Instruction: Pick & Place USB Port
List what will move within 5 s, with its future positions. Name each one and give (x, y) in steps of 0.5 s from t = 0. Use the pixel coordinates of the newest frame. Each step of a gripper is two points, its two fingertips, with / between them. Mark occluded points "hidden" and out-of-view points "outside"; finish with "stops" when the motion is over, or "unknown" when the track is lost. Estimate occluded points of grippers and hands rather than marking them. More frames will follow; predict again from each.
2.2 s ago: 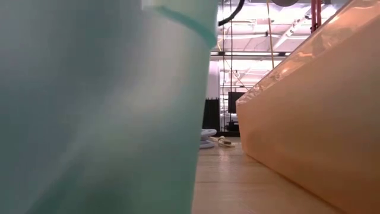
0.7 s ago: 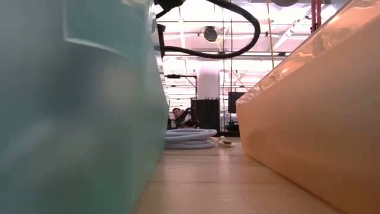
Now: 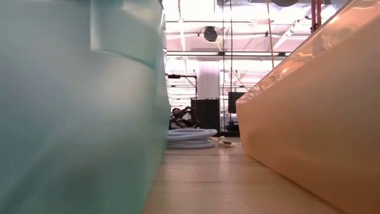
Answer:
black robot gripper: outside outside outside outside outside outside (164, 16)/(173, 21) (179, 33)/(190, 36) (175, 47)/(187, 50) (179, 90)/(188, 92) (179, 102)/(181, 103)

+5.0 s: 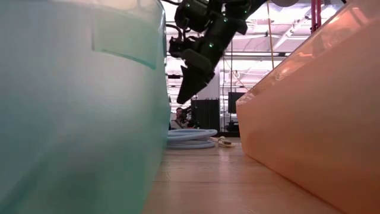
coiled light blue cable: (186, 139) (186, 139) (186, 139) (186, 140) (188, 123) (189, 106) (199, 52) (232, 28) (282, 13) (307, 23) (311, 57)
black robot gripper: (179, 102)/(181, 103) (180, 121)/(184, 122) (188, 129)/(191, 131) (188, 136)/(192, 138) (190, 120)/(194, 122) (191, 105)/(195, 106) (210, 58)/(212, 60) (240, 46)/(238, 50) (281, 34)/(279, 37) (307, 31)/(309, 34) (312, 60)/(316, 63)

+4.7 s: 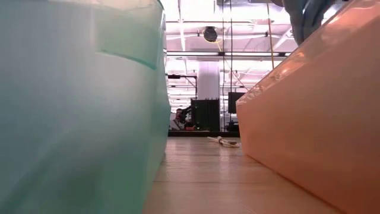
coiled light blue cable: (318, 27) (306, 77) (304, 81) (310, 57) (318, 39) (325, 62) (309, 95) (309, 95) (306, 96) (302, 99) (297, 101)
black robot gripper: (318, 30)/(321, 33) (309, 80)/(312, 83) (305, 80)/(309, 83) (303, 52)/(307, 55) (310, 39)/(315, 42) (325, 60)/(332, 63) (318, 83)/(335, 86) outside outside (342, 54)/(355, 57) (346, 56)/(354, 59)

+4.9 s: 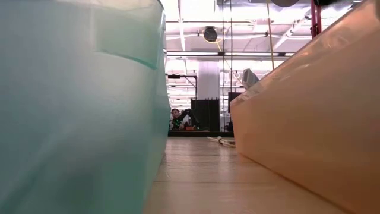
black robot gripper: (362, 56)/(371, 59) (280, 53)/(287, 57) (214, 51)/(219, 55) outside outside (208, 18)/(211, 23) (207, 53)/(211, 57) (199, 89)/(204, 93) (204, 111)/(208, 113) (213, 115)/(220, 117) (199, 113)/(208, 117)

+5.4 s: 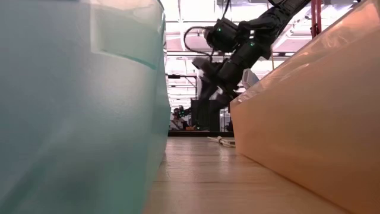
bundled white USB cable: (224, 142) (224, 142) (224, 142) (224, 142) (224, 142) (225, 142) (227, 142) (218, 127) (189, 94) hidden hidden
black robot gripper: (195, 112)/(209, 118) (226, 116)/(245, 120) (215, 109)/(230, 116) (215, 134)/(236, 134) (210, 136)/(231, 138) (210, 139)/(229, 140) (214, 144)/(222, 142) (197, 126)/(201, 125) (166, 82)/(169, 82) (129, 56)/(134, 56) (110, 78)/(115, 79)

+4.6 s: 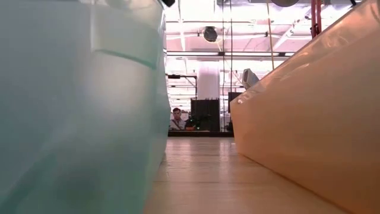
translucent teal bin: (81, 103) (81, 103) (100, 104) (124, 105) (128, 105) stops
bundled white USB cable: hidden hidden hidden (121, 153) (129, 157) stops
black robot gripper: (122, 51)/(126, 51) (107, 85)/(113, 86) (98, 109)/(106, 110) (91, 120)/(104, 122) (75, 113)/(110, 114) outside outside outside outside outside outside

